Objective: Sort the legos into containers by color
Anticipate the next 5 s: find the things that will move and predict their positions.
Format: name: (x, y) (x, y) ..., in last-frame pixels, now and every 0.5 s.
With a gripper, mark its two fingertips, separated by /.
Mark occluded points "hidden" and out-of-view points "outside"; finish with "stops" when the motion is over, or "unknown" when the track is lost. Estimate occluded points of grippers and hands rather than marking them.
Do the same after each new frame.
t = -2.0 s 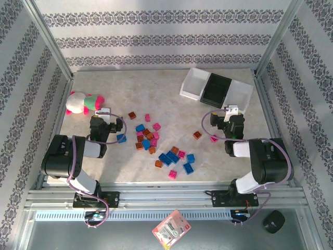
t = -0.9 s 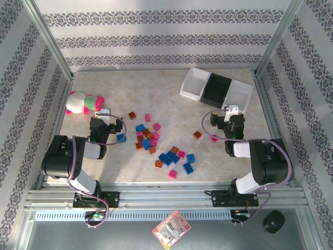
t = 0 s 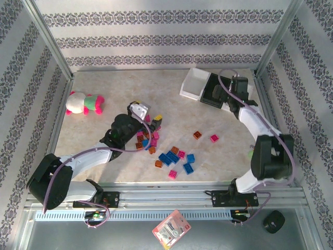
white and black three-compartment tray: (216, 91) (216, 91) (215, 91) (209, 91) (208, 91) (207, 91) (196, 93) (175, 96) (170, 97) stops
robot's left gripper: (143, 104)/(159, 114) (149, 118)/(164, 130) (147, 117)/(162, 129) (147, 117)/(162, 129) (145, 118)/(160, 129) (145, 119)/(160, 130) (143, 120)/(159, 131) (142, 120)/(158, 130) (145, 124)/(159, 137) (163, 135)/(170, 152) (165, 134)/(171, 152)
robot's right gripper: (219, 90)/(236, 96) (218, 99)/(228, 103) (221, 100)/(224, 101) (212, 102)/(214, 103) (198, 103)/(206, 105) (210, 95)/(217, 98) (206, 96)/(209, 97) (183, 99)/(186, 99) (180, 99)/(192, 99) (191, 132)/(204, 129) (189, 136)/(201, 133)

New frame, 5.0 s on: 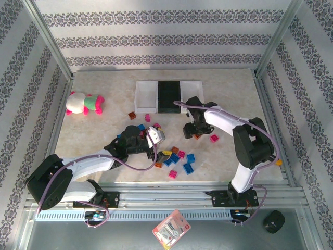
orange lego brick: (197, 135) (196, 136) (196, 136) hidden (188, 99) hidden hidden hidden hidden hidden (186, 102)
blue lego brick: (121, 138) (121, 138) (121, 138) hidden hidden (121, 138) (121, 138) hidden hidden hidden (146, 98)
robot's left gripper: (165, 134)/(171, 152) (164, 134)/(171, 152) (163, 134)/(170, 151) (157, 129)/(168, 146) (151, 125)/(165, 138) (122, 121)/(140, 120) (111, 137)/(129, 133) (117, 139)/(125, 138) (126, 105)/(133, 104) (140, 92)/(147, 91) (137, 93)/(154, 92)
robot's right gripper: (189, 136)/(201, 133) (192, 135)/(199, 134) (192, 132)/(197, 131) (187, 93)/(191, 93) (185, 91)/(194, 91) (178, 93)/(192, 90) (168, 112)/(182, 105) (168, 111)/(182, 103) (168, 110)/(182, 103) (172, 110)/(186, 103) (189, 106)/(205, 103)

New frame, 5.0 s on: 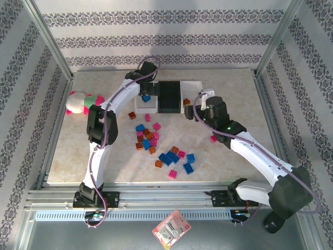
pink lego brick: (214, 138) (214, 138) (214, 138) (213, 138) hidden hidden hidden (165, 102) stops
robot's left gripper: (137, 93)/(154, 92) (157, 107)/(174, 117) (172, 129)/(182, 145) (172, 126)/(182, 143) (161, 126)/(173, 142) (145, 125)/(161, 138) (139, 127)/(155, 138) (126, 118)/(144, 119) (127, 123)/(142, 118) (134, 129)/(141, 127) (133, 118)/(139, 116)
robot's right gripper: (188, 106)/(205, 103) (214, 119)/(229, 126) (210, 131)/(221, 138) (210, 134)/(214, 137) (200, 123)/(205, 125) (170, 94)/(175, 95) (163, 92)/(171, 92) (167, 93)/(182, 91) (169, 119)/(183, 111) (167, 122)/(179, 113) (166, 123)/(177, 114)

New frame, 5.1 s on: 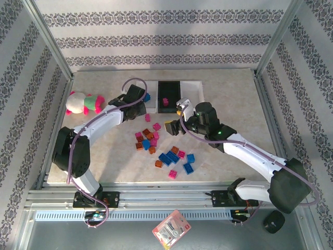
blue lego brick: (190, 158) (190, 158) (190, 158) (190, 158) (190, 158) hidden hidden hidden hidden (152, 92) (152, 92)
robot's left gripper: (134, 111)/(140, 109) (141, 95)/(148, 94) (136, 96)/(152, 95) (139, 111)/(157, 115) (136, 121)/(155, 125) (136, 122)/(154, 126) (126, 128)/(146, 130) (121, 136)/(140, 135) (120, 138)/(139, 136) (121, 126)/(137, 122) (125, 122)/(138, 118)
robot's right gripper: (165, 123)/(177, 113) (163, 122)/(175, 112) (171, 118)/(186, 111) (184, 143)/(199, 140) (188, 158)/(200, 157) (189, 158)/(195, 158) (170, 128)/(175, 127) (148, 97)/(153, 96) (145, 94)/(156, 91) (154, 112)/(167, 107) (153, 115)/(166, 110)

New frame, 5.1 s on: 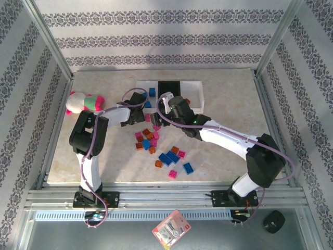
robot's left gripper: (125, 122)/(138, 118) (127, 117)/(133, 115) (134, 114)/(139, 113) (175, 96)/(181, 96) (187, 94)/(194, 95) (180, 90)/(197, 93) (155, 107)/(171, 116) (137, 123)/(151, 139) (132, 132)/(145, 148) (132, 135)/(145, 151) (131, 137)/(145, 150)
robot's right gripper: (153, 115)/(166, 110) (152, 115)/(165, 110) (164, 116)/(178, 111) (193, 117)/(209, 115) (201, 116)/(217, 115) (195, 122)/(210, 120) (182, 140)/(196, 138) (155, 128)/(169, 126) (148, 127)/(157, 124) (154, 128)/(162, 125) (156, 126)/(161, 124)

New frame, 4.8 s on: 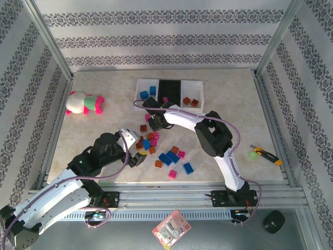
pink lego brick: hidden (132, 137) (132, 137) (132, 137) (132, 137) (132, 137) hidden hidden hidden (170, 98) (173, 98)
robot's left gripper: (132, 137)/(145, 152) (129, 135)/(145, 145) (127, 134)/(144, 141) (120, 129)/(139, 130) (123, 131)/(137, 128) (127, 137)/(135, 135) (129, 137)/(133, 136) (139, 108)/(143, 107) (164, 93)/(168, 93) (158, 90)/(175, 91) (136, 106)/(155, 109)
robot's right gripper: (156, 127)/(161, 125) (155, 110)/(159, 108) (163, 96)/(168, 95) (159, 96)/(173, 93) (156, 115)/(170, 109) (156, 117)/(170, 112) (156, 117)/(170, 111) (167, 114)/(182, 111) (182, 111)/(198, 110) (184, 115)/(199, 114) (172, 132)/(187, 132)

